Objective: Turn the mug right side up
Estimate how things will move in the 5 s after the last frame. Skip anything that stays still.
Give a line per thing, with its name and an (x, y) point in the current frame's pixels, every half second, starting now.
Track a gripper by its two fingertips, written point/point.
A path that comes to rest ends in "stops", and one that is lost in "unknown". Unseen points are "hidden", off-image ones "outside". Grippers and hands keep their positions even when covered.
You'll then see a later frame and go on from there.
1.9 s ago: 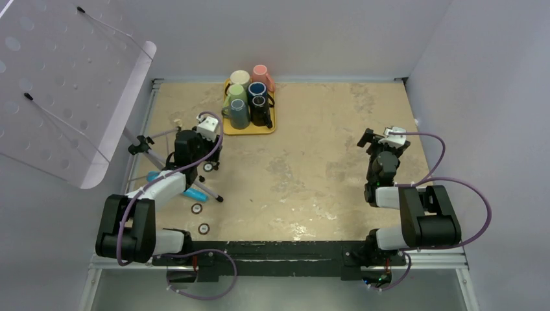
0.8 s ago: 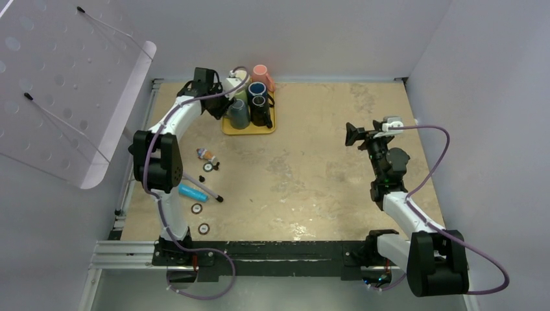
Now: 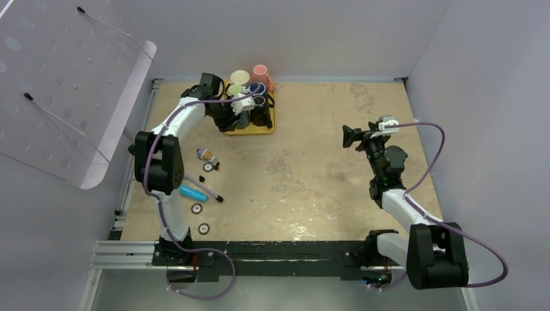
gray mug: (238, 113) (238, 113) (238, 114) (240, 116) (238, 118) (244, 115) (255, 120) (264, 121) (286, 108) (330, 128) (366, 134)
robot's left gripper: (231, 120)/(235, 130) (229, 93)/(243, 109) (234, 105)/(247, 118) (237, 108)/(248, 120) (233, 111)/(245, 123) (235, 106)/(249, 118) (244, 108)/(258, 120) (251, 115)/(262, 126) (254, 102)/(266, 119) (250, 112)/(262, 127) (244, 111)/(259, 125)
robot's right gripper: (344, 125)/(368, 122) (343, 125)/(367, 122) (343, 124)/(367, 121) (343, 124)/(367, 121) (342, 121)/(366, 119) (286, 130)/(299, 123) (263, 123)/(267, 120) (264, 124)/(264, 124) (276, 112)/(278, 112) (320, 128)/(322, 127) (361, 127)/(363, 127)

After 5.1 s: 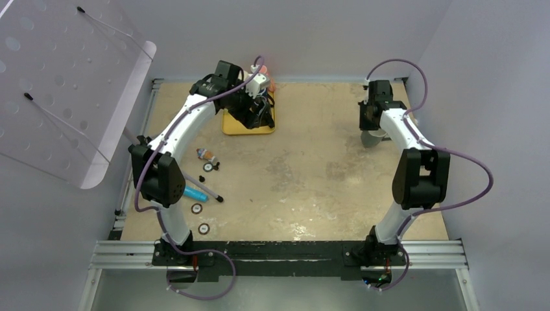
black mug: (260, 111) (260, 111) (260, 111) (260, 111) (260, 112) (257, 117) (264, 102) (271, 116) (286, 121) (314, 135) (325, 140)
robot's left gripper: (244, 111)/(259, 125) (245, 114)/(260, 127) (253, 115)/(262, 135) (273, 111)/(264, 129) (269, 116)/(264, 122) (267, 113)/(266, 115) (270, 84)/(271, 85) (278, 97)/(279, 99) (268, 88)/(283, 105) (244, 91)/(261, 107) (219, 89)/(236, 102)
robot's right gripper: (363, 128)/(365, 128) (369, 129)/(371, 129) (361, 119)/(385, 119) (347, 120)/(372, 118) (343, 119)/(368, 117) (340, 119)/(365, 116) (293, 128)/(310, 118) (274, 125)/(284, 115) (288, 120)/(289, 120) (315, 143)/(316, 142) (312, 144)/(326, 137)

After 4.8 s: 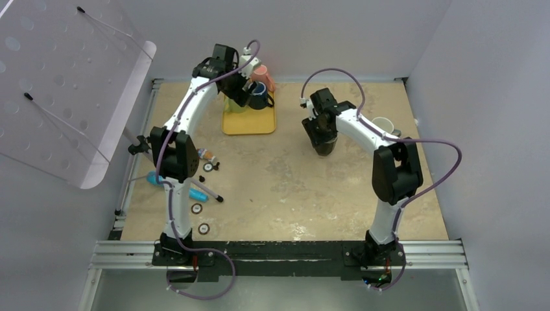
light green mug: (235, 98) (237, 103) (239, 107) (248, 105) (268, 94) (286, 112) (310, 142) (315, 162) (316, 169) stops
robot's left gripper: (231, 89)/(248, 103) (219, 94)/(231, 107) (226, 106)/(227, 107) (229, 105)/(231, 106) (253, 107)/(254, 108) (256, 115)/(265, 128) (225, 103)/(243, 114) (241, 86)/(249, 107) (260, 90)/(255, 109) (275, 95)/(266, 109) (268, 100)/(267, 101)
robot's right gripper: (314, 146)/(323, 142) (314, 134)/(328, 127) (316, 136)/(331, 129) (289, 125)/(309, 116) (269, 118)/(278, 108) (274, 107)/(275, 107) (298, 139)/(299, 139) (309, 175)/(310, 174) (303, 175)/(317, 163) (316, 165)/(340, 154) (317, 166)/(341, 155)

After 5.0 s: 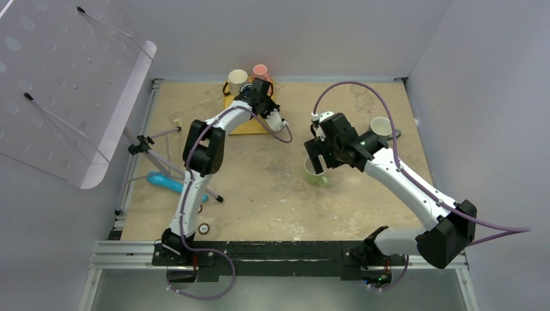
dark blue mug: (252, 95) (256, 106) (264, 106) (275, 113) (319, 131) (359, 154) (355, 162) (352, 168) stops
cream mug with black handle: (238, 83) (238, 83) (238, 83) (238, 83) (238, 83) (238, 83) (238, 83) (239, 83) (242, 88) (247, 98) (255, 106)
robot's left gripper: (268, 100)/(267, 101) (268, 93)/(269, 95) (272, 83)/(273, 85) (279, 91)/(280, 93) (248, 75)/(265, 92) (227, 85)/(244, 98) (220, 79)/(234, 91) (224, 82)/(231, 91) (229, 88)/(229, 88) (229, 104)/(229, 104) (241, 110)/(241, 110)
robot's right gripper: (317, 166)/(341, 155) (310, 135)/(334, 126) (277, 123)/(289, 112) (265, 119)/(266, 118) (322, 118)/(324, 118) (346, 164)/(348, 164) (339, 168)/(347, 167) (339, 166)/(350, 164) (341, 160)/(352, 159) (334, 142)/(355, 139) (259, 125)/(274, 125)

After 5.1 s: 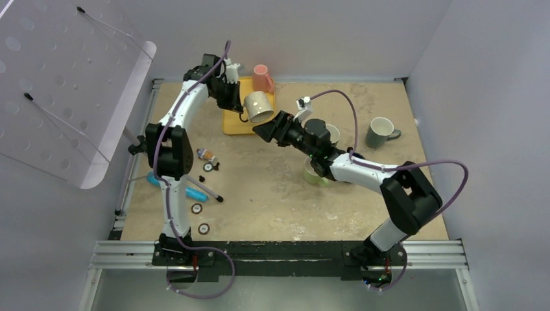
cream mug with black handle: (258, 107) (262, 106) (272, 100) (277, 114) (281, 130) (284, 140) stops
pink mug: (262, 79) (262, 79) (262, 79) (262, 79) (262, 79) (262, 79) (262, 79) (262, 79) (260, 81) (253, 85) (253, 88)
robot's left gripper: (243, 112)/(243, 112) (248, 115)/(248, 115) (236, 113)/(253, 119) (222, 105)/(242, 114) (220, 106)/(240, 115) (238, 82)/(253, 99) (268, 72)/(262, 91) (281, 78)/(271, 89) (272, 78)/(271, 78) (266, 78)/(266, 78) (253, 74)/(253, 74)
robot's right gripper: (254, 127)/(267, 130) (247, 107)/(257, 114) (265, 104)/(267, 104) (274, 125)/(276, 123) (280, 149)/(283, 147) (280, 145)/(291, 136) (326, 139)/(343, 132) (329, 141)/(346, 135) (329, 140)/(346, 133) (322, 137)/(339, 130) (309, 133)/(325, 126)

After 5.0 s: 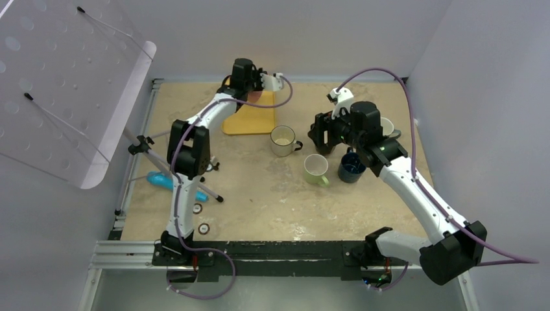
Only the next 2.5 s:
pink mug: (253, 88) (252, 84) (257, 93) (282, 120) (285, 146) (286, 175)
robot's left gripper: (253, 74)/(253, 74) (250, 65)/(250, 65) (257, 77)/(257, 77) (226, 79)/(246, 94) (208, 125)/(229, 137) (203, 142)/(225, 153)
robot's right gripper: (308, 133)/(325, 126) (275, 111)/(291, 101) (257, 97)/(257, 97) (279, 124)/(280, 124) (278, 177)/(278, 176) (273, 187)/(281, 177)

